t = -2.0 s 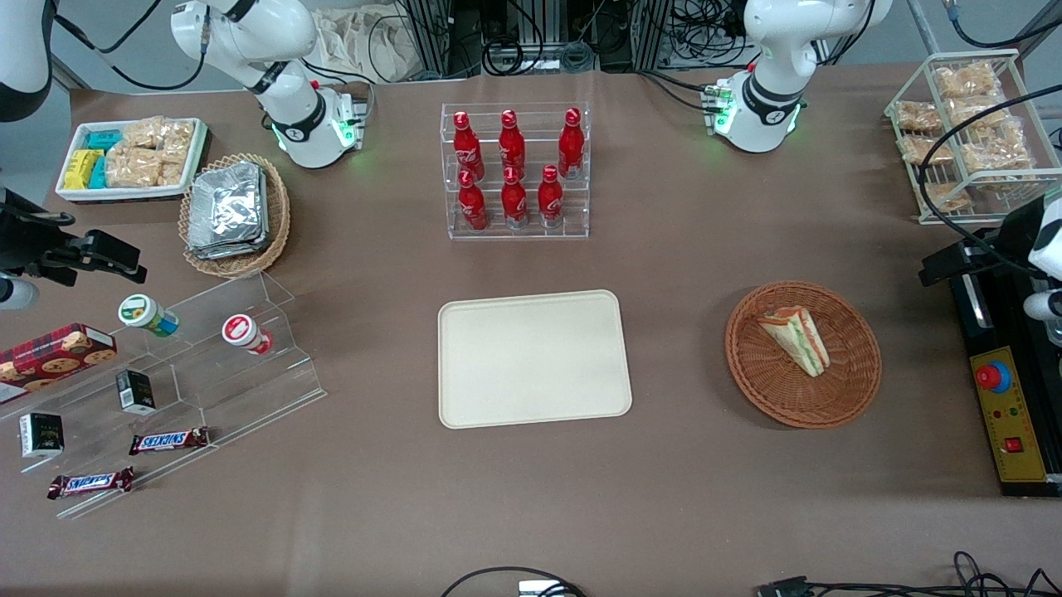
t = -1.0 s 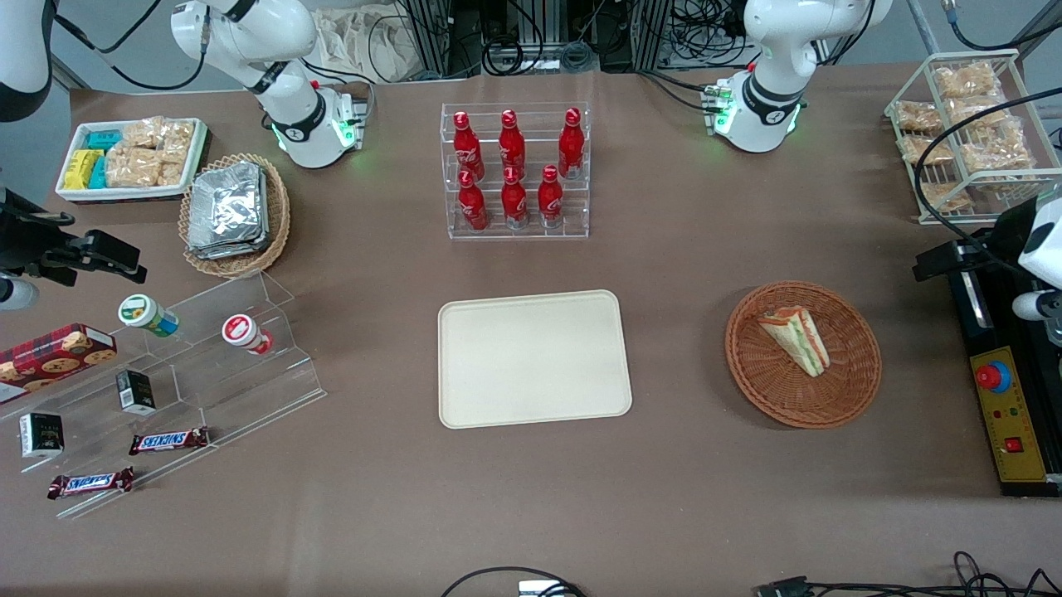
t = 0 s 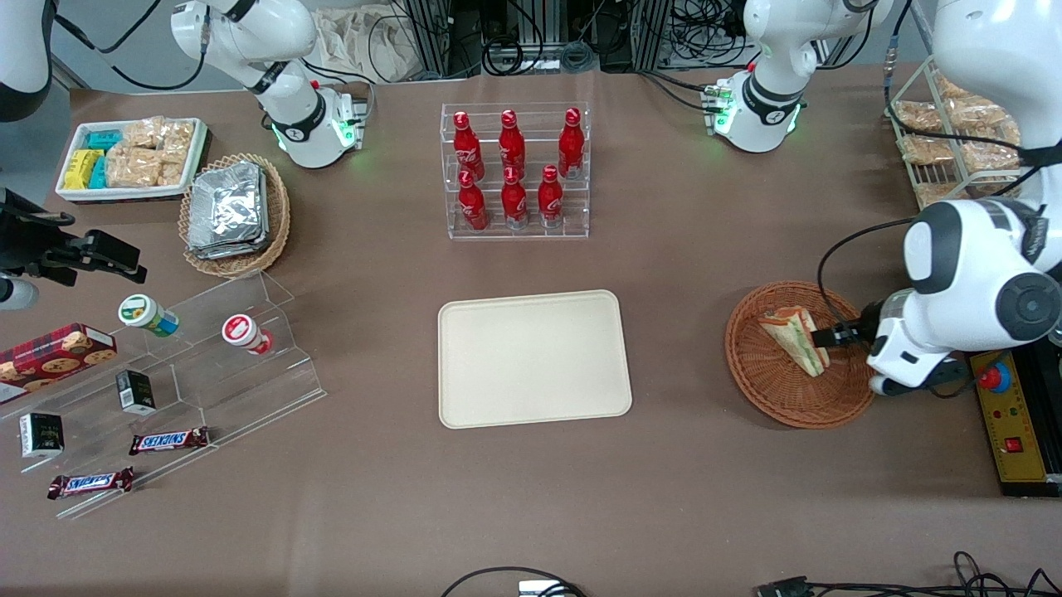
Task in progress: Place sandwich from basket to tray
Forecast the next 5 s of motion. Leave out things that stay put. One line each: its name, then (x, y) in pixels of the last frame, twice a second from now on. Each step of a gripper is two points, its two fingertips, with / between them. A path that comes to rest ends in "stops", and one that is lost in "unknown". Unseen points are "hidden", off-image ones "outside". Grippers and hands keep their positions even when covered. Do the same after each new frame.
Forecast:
wrapped triangular sandwich: (796, 338) (796, 338) (796, 338) (797, 339) (796, 346) (765, 358) (679, 366) (623, 358) (612, 357) (601, 356) (594, 355)
gripper: (818, 337)/(866, 324) (790, 337)/(833, 323) (782, 338)/(822, 324) (784, 335)/(805, 327) (808, 338)/(816, 335) (757, 358)/(766, 357) (677, 372)/(686, 373) (618, 358)/(626, 359) (594, 347)/(602, 348) (580, 349)/(610, 352) (600, 376)/(648, 377)

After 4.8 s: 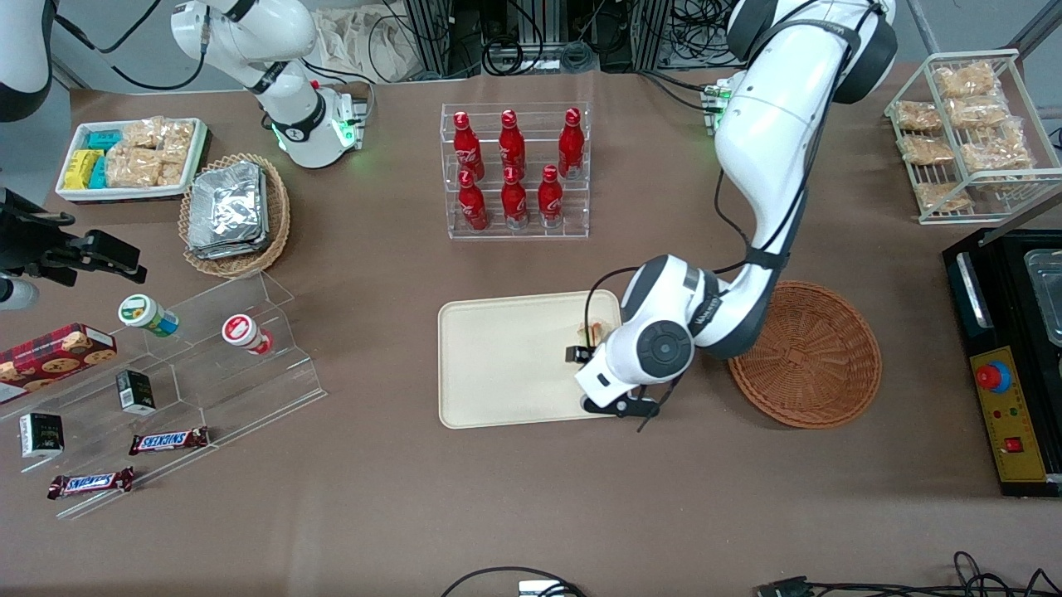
gripper: (580, 360)/(625, 363) (701, 371)/(757, 368) (884, 317)/(948, 309) (924, 271)/(992, 261) (915, 253)/(979, 244) (917, 258)/(983, 249) (917, 256)/(983, 247) (916, 254)/(982, 244) (921, 252)/(986, 242) stops

